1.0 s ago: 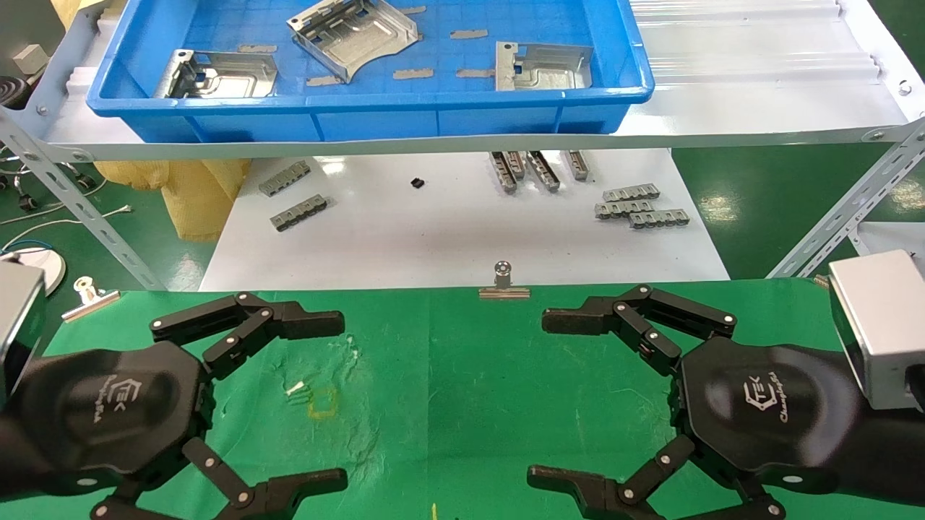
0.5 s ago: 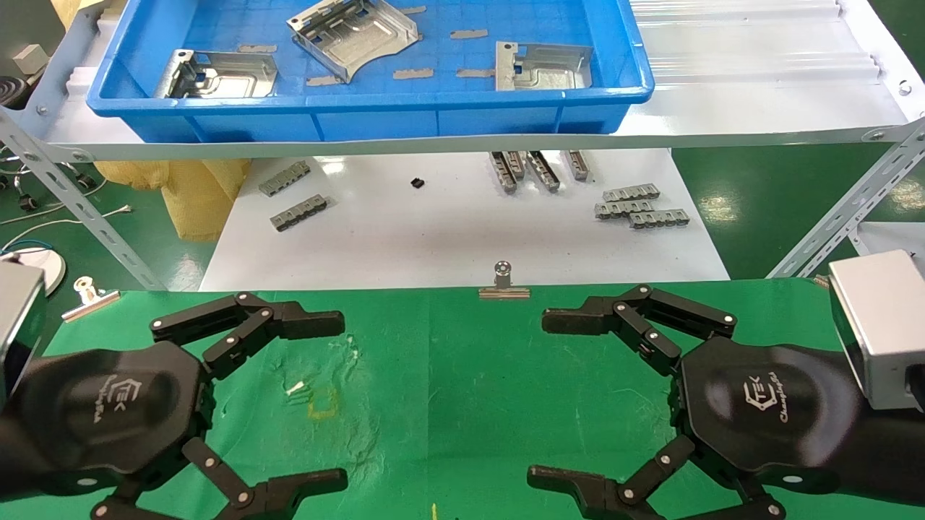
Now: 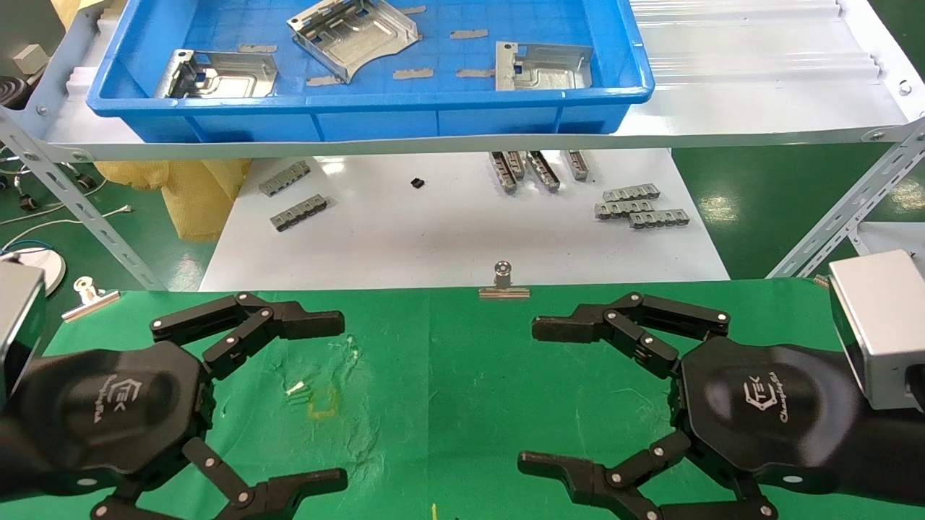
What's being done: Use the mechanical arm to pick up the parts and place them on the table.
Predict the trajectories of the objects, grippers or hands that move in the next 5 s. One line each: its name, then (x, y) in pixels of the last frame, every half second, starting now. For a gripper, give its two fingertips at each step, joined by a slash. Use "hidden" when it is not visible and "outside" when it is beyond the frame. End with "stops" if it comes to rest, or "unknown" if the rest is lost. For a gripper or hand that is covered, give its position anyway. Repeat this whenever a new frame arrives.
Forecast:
stamped silver metal bracket: (354, 32) (354, 32) (354, 32) (354, 32) (354, 32) (354, 32) (354, 32) (355, 32) (356, 24) (356, 0) hidden
robot's left gripper: (340, 464)/(339, 336) (340, 464)/(339, 336) (340, 462)/(339, 334) (352, 304)/(335, 202) (385, 82)/(346, 26) (371, 7)/outside (350, 24)/outside (345, 24)/outside (338, 10)/outside outside outside
robot's right gripper: (580, 447)/(581, 340) (567, 421)/(569, 357) (562, 396)/(562, 377) (561, 390)/(561, 384) (561, 390)/(561, 384) (561, 390)/(561, 384) (561, 390)/(561, 384) (562, 396)/(562, 377) (567, 421)/(569, 357) (580, 446)/(580, 340) (586, 456)/(586, 335)

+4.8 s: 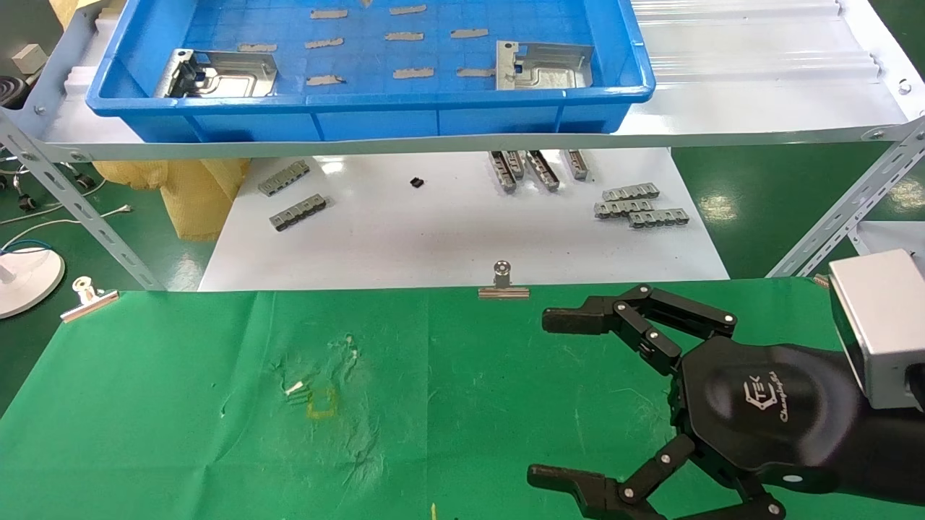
stamped silver metal bracket: hidden hidden (322, 361) (306, 413) (315, 410) (315, 405) stops
robot's left gripper: outside (349, 84)/(347, 69) (331, 316)/(332, 304) (316, 365)/(318, 355) (320, 367)/(321, 357) (320, 360)/(319, 336) (313, 361)/(304, 313) (326, 364)/(313, 298) (337, 364)/(323, 289) (340, 383)/(329, 293) (340, 444)/(337, 325)

